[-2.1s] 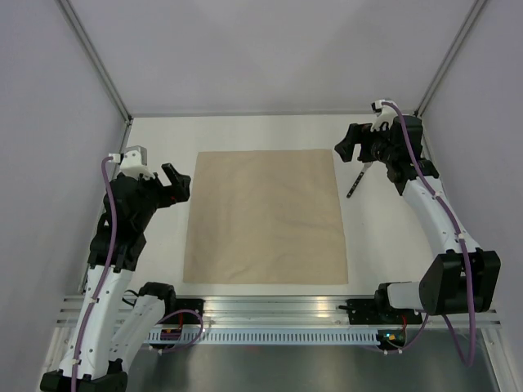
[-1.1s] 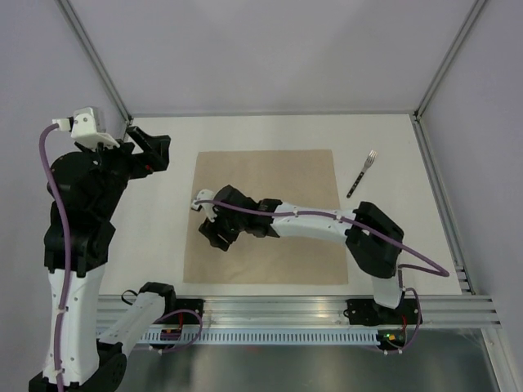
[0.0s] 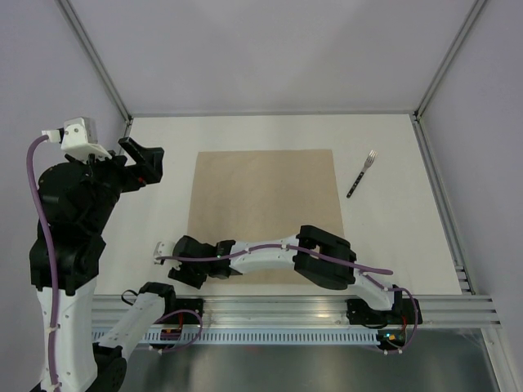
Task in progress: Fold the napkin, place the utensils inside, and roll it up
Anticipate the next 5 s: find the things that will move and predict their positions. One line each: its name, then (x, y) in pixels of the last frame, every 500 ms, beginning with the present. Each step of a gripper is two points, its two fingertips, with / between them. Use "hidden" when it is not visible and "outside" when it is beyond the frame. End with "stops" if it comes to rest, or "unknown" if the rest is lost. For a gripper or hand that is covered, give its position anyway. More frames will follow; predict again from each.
robot's right gripper: (186, 282)/(190, 270) (187, 275)/(188, 272) (180, 270)/(180, 270) (178, 263)/(178, 263) (190, 238)/(191, 237) (181, 284)/(181, 279) (178, 285)/(179, 278) (176, 284)/(178, 278) (175, 283)/(176, 276) (174, 283)/(176, 275) (175, 279)/(176, 275)

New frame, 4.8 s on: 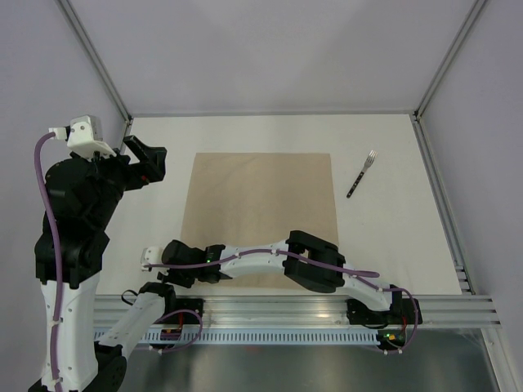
beige cloth napkin: (260, 220) (259, 220) (260, 220) (261, 219) (262, 217) (265, 215) (270, 211) (276, 206) (281, 203) (283, 201) (285, 200)
robot's left gripper: (132, 154)/(164, 147) (133, 154)/(165, 147) (132, 153)/(164, 146) (132, 153)/(164, 146) (133, 152)/(165, 145) (140, 152)/(171, 145) (150, 151)/(179, 145) (159, 149)/(187, 143) (163, 148)/(191, 142) (167, 149)/(194, 142) (169, 149)/(196, 143)
robot's right gripper: (175, 281)/(176, 275) (176, 276)/(176, 276) (180, 272)/(180, 272) (183, 266)/(183, 266) (180, 246)/(180, 246) (204, 219)/(204, 219) (239, 193)/(239, 193) (270, 177)/(270, 177) (287, 166)/(287, 166) (300, 159)/(300, 159) (308, 156)/(308, 156)

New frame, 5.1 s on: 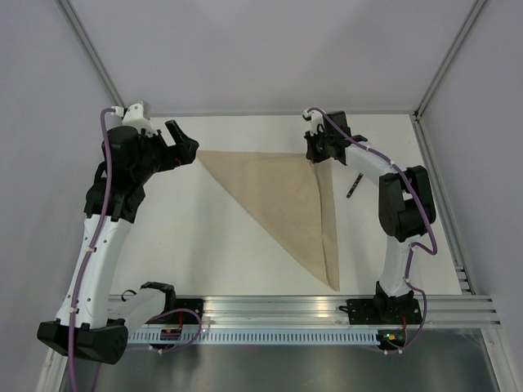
robot's left gripper: (169, 149)/(196, 143) (171, 149)/(197, 143) (172, 150)/(198, 144) (172, 150)/(198, 144) (174, 151)/(200, 145) (174, 151)/(200, 144) (183, 163)/(207, 155) (188, 168)/(211, 160) (188, 167)/(211, 159) (189, 168)/(211, 160) (197, 178)/(217, 168)
robot's right gripper: (308, 155)/(308, 155) (314, 152)/(314, 152) (319, 152)/(319, 152) (321, 152)/(321, 152) (324, 150)/(324, 150) (326, 153)/(326, 153) (327, 156)/(327, 156) (327, 155)/(327, 155) (327, 144)/(327, 144) (329, 148)/(329, 148) (334, 145)/(348, 142)

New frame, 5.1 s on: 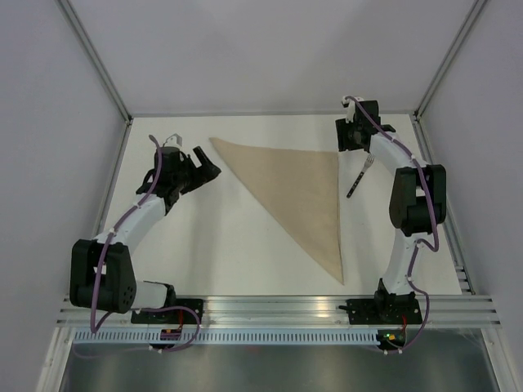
beige cloth napkin: (293, 194) (293, 194) (293, 194) (293, 194) (293, 194) (293, 194) (293, 194) (293, 195) (288, 197) (278, 201) (276, 204)
black-handled fork: (361, 174) (361, 174) (359, 173) (357, 170) (322, 175) (283, 187) (269, 198) (268, 198) (262, 202) (252, 209) (250, 212)
robot's left gripper: (199, 181)/(219, 170) (203, 177)/(222, 167) (202, 172)/(220, 162) (200, 170)/(219, 161) (194, 156)/(214, 147) (189, 156)/(209, 147) (188, 157)/(209, 147) stops
robot's right gripper: (341, 146)/(354, 143) (354, 171)/(365, 170) (355, 176)/(363, 176) (360, 176)/(360, 176) (320, 171)/(320, 171) (278, 192)/(278, 192) (271, 200)/(271, 200) (272, 201)/(272, 201) (264, 204)/(264, 204) (252, 213)/(252, 213) (251, 214)/(251, 214)

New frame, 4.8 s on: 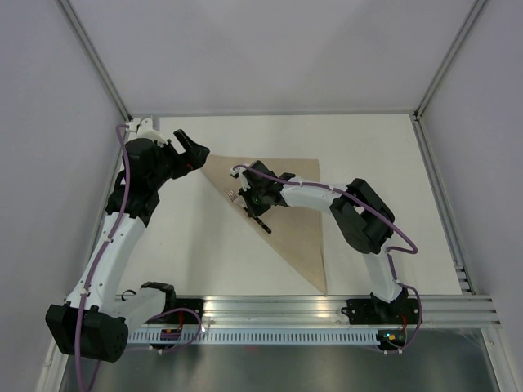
robot's left gripper: (185, 159)/(207, 150) (185, 159)/(207, 150) (194, 156)/(217, 150) (274, 223)/(294, 245) (311, 261)/(319, 289) (323, 279)/(326, 302) (326, 287)/(327, 303) (330, 289)/(330, 300) (332, 297)/(332, 298) (338, 290)/(338, 290) (327, 240)/(327, 240)
robot's right gripper: (251, 213)/(251, 213) (248, 220)/(255, 214) (256, 187)/(268, 179) (339, 147)/(351, 148) (346, 147)/(357, 149) (347, 148)/(356, 149) stops

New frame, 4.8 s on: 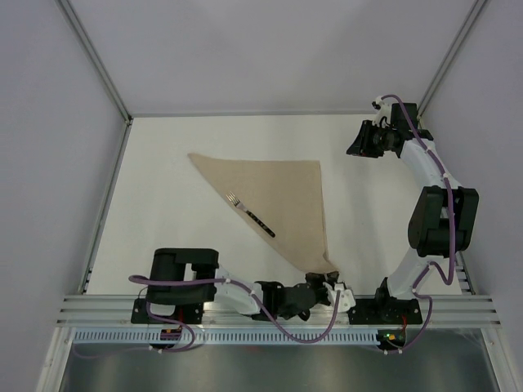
beige cloth napkin: (277, 203) (273, 198) (270, 194) stops
robot's left gripper: (339, 272)/(339, 272) (289, 206)/(289, 206) (247, 190)/(247, 190) (237, 188)/(237, 188) (233, 188)/(233, 188) (228, 188)/(231, 187) (198, 167)/(207, 162) (190, 161)/(198, 155) (190, 161)/(198, 155) (191, 163)/(197, 158) (194, 161)/(194, 161)

